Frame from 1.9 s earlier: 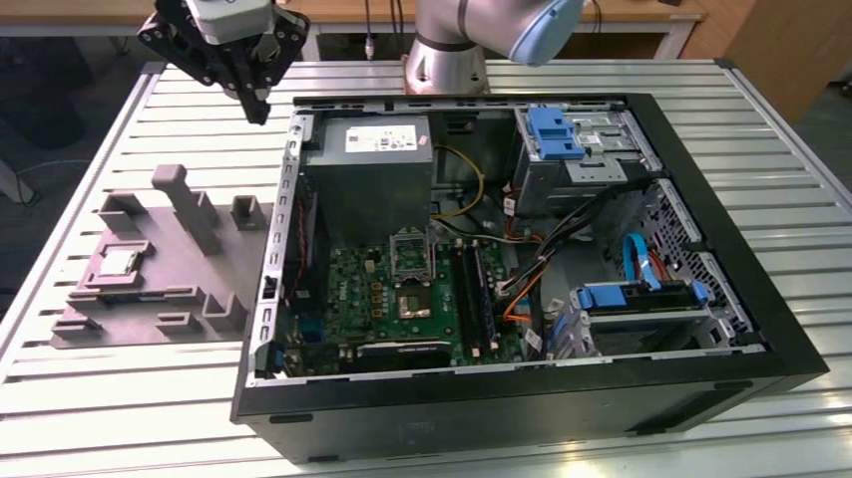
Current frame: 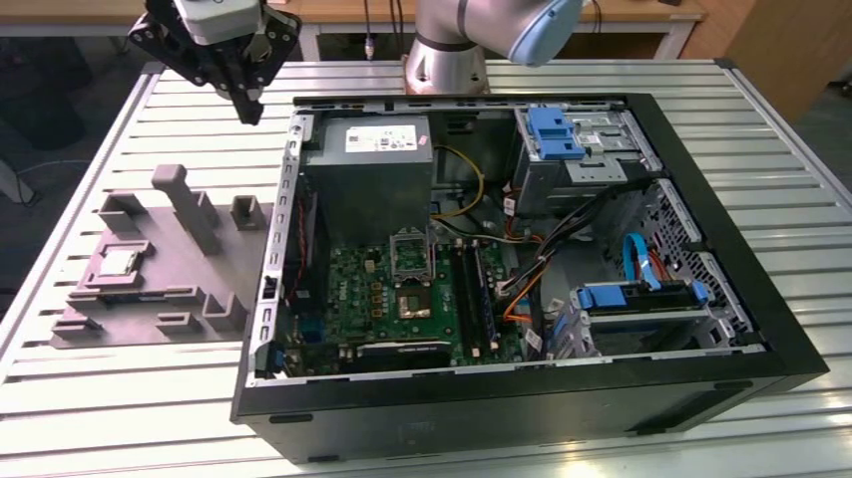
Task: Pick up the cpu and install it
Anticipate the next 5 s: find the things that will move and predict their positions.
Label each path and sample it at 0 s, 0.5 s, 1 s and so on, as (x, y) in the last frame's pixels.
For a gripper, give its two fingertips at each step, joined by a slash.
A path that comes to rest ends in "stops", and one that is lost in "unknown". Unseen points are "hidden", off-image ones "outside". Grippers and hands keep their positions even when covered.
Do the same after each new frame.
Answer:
black two-finger gripper: (246, 123)/(254, 123) (244, 123)/(252, 123) (242, 123)/(250, 123) (241, 123)/(249, 123) (238, 123)/(246, 123) (236, 123)/(244, 123) (234, 123)/(242, 123) stops

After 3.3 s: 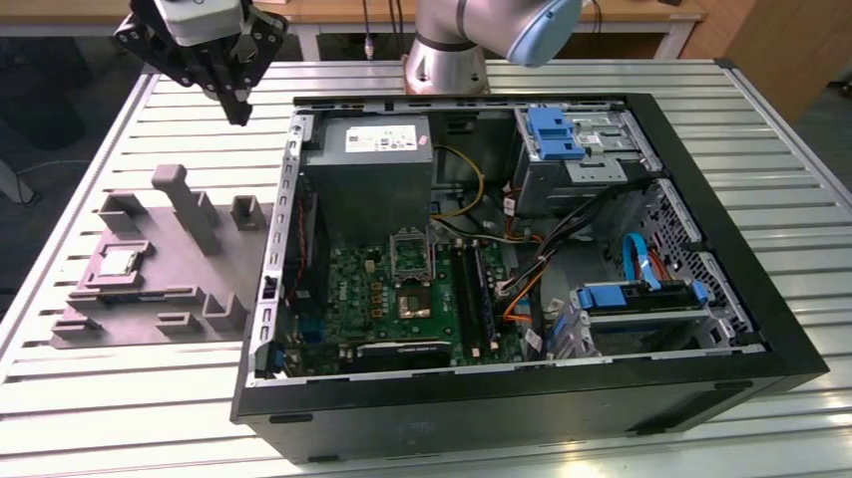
black two-finger gripper: (233, 123)/(241, 123) (232, 124)/(240, 124) (230, 124)/(238, 124) (229, 124)/(237, 124) (228, 125)/(236, 125) (226, 125)/(234, 125) (221, 125)/(229, 125) (217, 125)/(225, 125) (213, 125)/(221, 125) stops

